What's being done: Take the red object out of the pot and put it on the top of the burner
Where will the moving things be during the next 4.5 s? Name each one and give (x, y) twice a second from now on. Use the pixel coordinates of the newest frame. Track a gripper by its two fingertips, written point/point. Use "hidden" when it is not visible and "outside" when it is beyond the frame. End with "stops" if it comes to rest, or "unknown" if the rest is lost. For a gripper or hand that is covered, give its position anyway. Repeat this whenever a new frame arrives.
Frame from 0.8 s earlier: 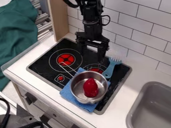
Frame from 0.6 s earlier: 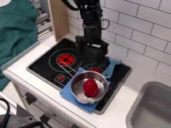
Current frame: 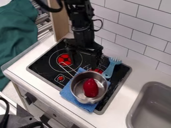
red pear-shaped toy: (91, 88) (91, 88) (91, 88) (91, 88) (91, 84) (92, 78) (101, 67) (108, 56) (103, 57) (97, 57)
black robot gripper: (74, 64)/(94, 69) (76, 79)/(94, 84) (77, 86)/(96, 91) (80, 89)/(97, 94) (82, 84)/(99, 89) (83, 77)/(100, 82) (93, 66)/(108, 71) (101, 57)/(114, 61) (96, 57)/(109, 61) (90, 58)/(104, 61)

